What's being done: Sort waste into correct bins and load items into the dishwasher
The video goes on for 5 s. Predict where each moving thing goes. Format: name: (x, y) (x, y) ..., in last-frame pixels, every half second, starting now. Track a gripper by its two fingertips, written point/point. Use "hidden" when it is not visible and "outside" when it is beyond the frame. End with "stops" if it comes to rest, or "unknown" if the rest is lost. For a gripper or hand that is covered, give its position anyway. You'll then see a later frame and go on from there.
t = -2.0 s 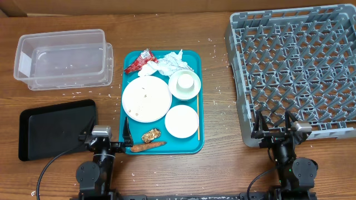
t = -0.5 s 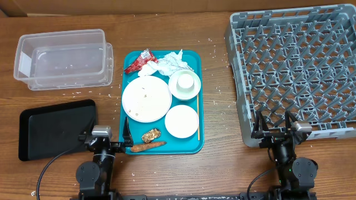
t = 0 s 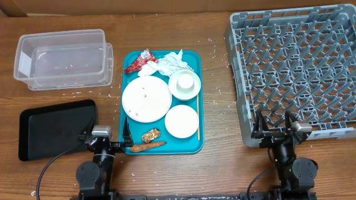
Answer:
robot's left gripper: (95, 117)/(126, 118) (108, 108)/(138, 123) (117, 92)/(145, 106) (150, 66)/(163, 73) (123, 89)/(152, 87) (123, 48)/(152, 49) (143, 49)/(168, 54) (151, 61)/(172, 64) (155, 62)/(172, 65) (160, 66)/(177, 67) (164, 68)/(172, 69)

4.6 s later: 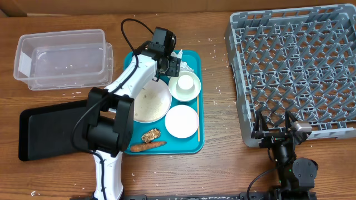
large crumpled white napkin: (174, 63) (173, 63) (171, 61) (168, 32) (128, 42) (85, 57) (77, 60) stops
small crumpled white napkin: hidden hidden (155, 68) (156, 68) (156, 68) (156, 68) (156, 68) (156, 68) (160, 65) hidden (76, 58)
robot's left gripper: (160, 67)/(177, 69) (166, 69)/(170, 69) (168, 56)/(168, 56) (158, 26)/(158, 26) (72, 31)/(73, 30) (74, 47)/(92, 33) (145, 53)/(157, 49) (157, 71)/(169, 64) (167, 65)/(167, 65) (155, 28)/(155, 28) (70, 33)/(82, 21)

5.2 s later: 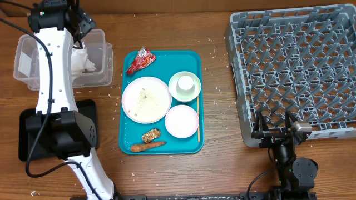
small crumpled white napkin: (76, 58) (72, 65) stops
red snack wrapper: (141, 61) (141, 61) (141, 61) (141, 61) (141, 61) (141, 61) (141, 62) (141, 64) hidden hidden (62, 67)
robot's left gripper: (67, 45)/(87, 27) (119, 48)/(145, 44) (123, 54)/(147, 56) (129, 54)/(150, 60) (130, 52)/(151, 60) (131, 58)/(150, 66) (135, 63)/(145, 67) (137, 54)/(137, 54) (76, 22)/(77, 22) (56, 66)/(78, 48) (94, 51)/(120, 38)

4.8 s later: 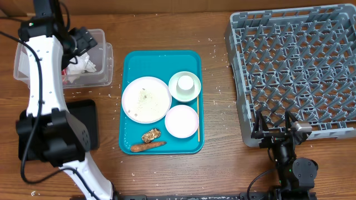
white cup: (185, 84) (185, 84) (185, 84) (185, 84) (185, 84) (185, 84) (185, 84) hidden hidden hidden (220, 58)
robot's left gripper: (72, 60)/(94, 44) (144, 62)/(172, 58) (159, 75)/(186, 74) (88, 48)/(114, 34) (63, 55)/(89, 36) stops
robot's right gripper: (258, 112)/(286, 111) (258, 112)/(286, 111) (258, 112)/(286, 111) (258, 112)/(286, 111) (269, 118)/(298, 104) (267, 99)/(298, 77) (196, 62)/(219, 50) (169, 92)/(190, 79) (175, 86)/(199, 78) (181, 86)/(196, 82) (235, 21)/(254, 24)

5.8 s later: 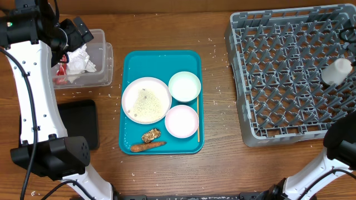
pale greenish-white bowl: (185, 87) (185, 87) (185, 87) (185, 87) (185, 80) (185, 69) (194, 57) (244, 38) (257, 37) (267, 41) (271, 49)
robot's right gripper: (353, 48)/outside (325, 38)/(345, 54) (192, 54)/(214, 53) (167, 79)/(183, 80) (171, 79)/(180, 80) (173, 83)/(174, 83) (187, 41)/(187, 41) (267, 15)/(267, 15) (255, 30)/(255, 30) (282, 28)/(285, 36) (309, 21)/(317, 27)

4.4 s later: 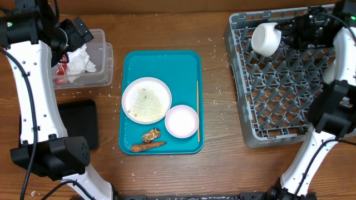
pale greenish-white bowl: (266, 39) (271, 49) (271, 49) (271, 49) (271, 49) (271, 49) (269, 48) hidden hidden (269, 48) (269, 48)
pale pink shallow bowl: (182, 121) (182, 121) (182, 121) (182, 121) (182, 121) (182, 121) (182, 121) (182, 120) (183, 118) (183, 116) (217, 65)
robot's right gripper: (276, 28)/(278, 35) (311, 23)/(318, 31) (271, 45)/(271, 45) (286, 42)/(286, 42) (272, 40)/(272, 40) (280, 44)/(280, 44) (256, 42)/(263, 43) (175, 99)/(198, 92) (160, 126)/(174, 119) (171, 124)/(173, 123) (177, 84)/(177, 84)

